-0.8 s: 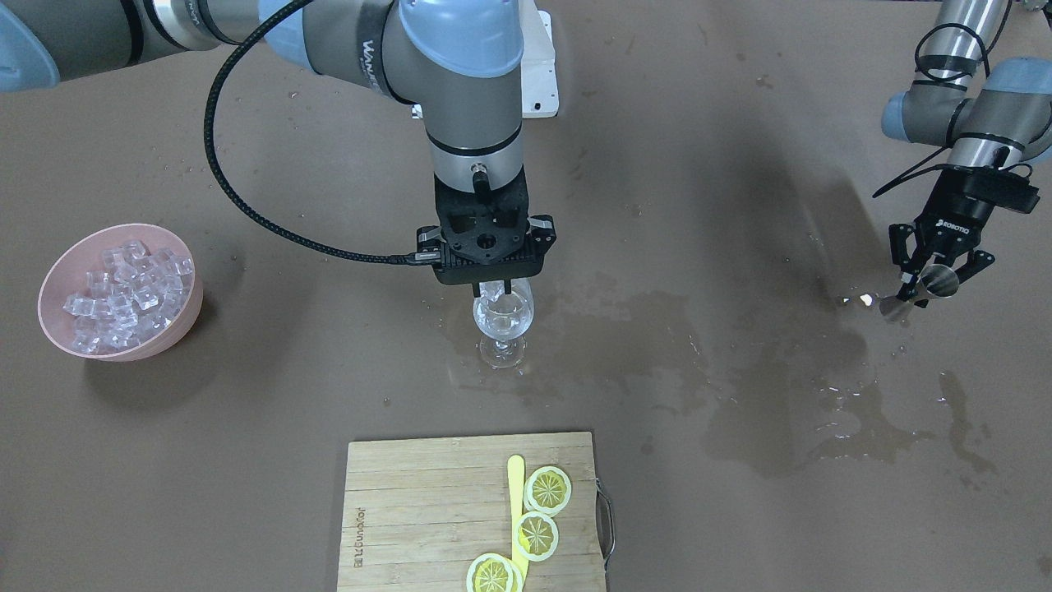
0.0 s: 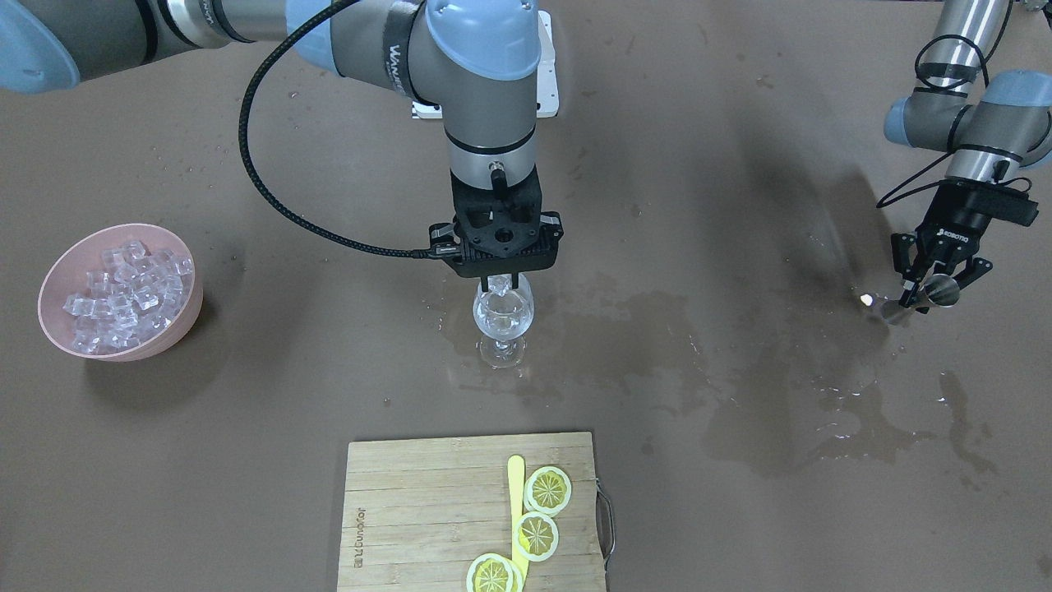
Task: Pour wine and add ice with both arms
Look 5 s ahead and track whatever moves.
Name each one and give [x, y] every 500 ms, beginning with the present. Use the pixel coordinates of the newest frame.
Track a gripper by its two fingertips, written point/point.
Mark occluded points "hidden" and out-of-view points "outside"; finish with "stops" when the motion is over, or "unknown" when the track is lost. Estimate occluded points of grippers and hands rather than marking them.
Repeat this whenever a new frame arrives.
robot's left gripper: [918, 312]/[904, 308] [915, 315]/[901, 310] [912, 320]/[898, 315] [911, 321]/[897, 316] [924, 323]/[886, 309] [941, 318]/[881, 297] [972, 305]/[912, 283] [1040, 288]/[977, 267] outside/[1050, 261] outside outside
robot's right gripper: [512, 290]/[488, 292] [521, 289]/[480, 294] [517, 296]/[448, 301] [394, 320]/[311, 331] [150, 365]/[53, 382] outside outside outside outside outside outside

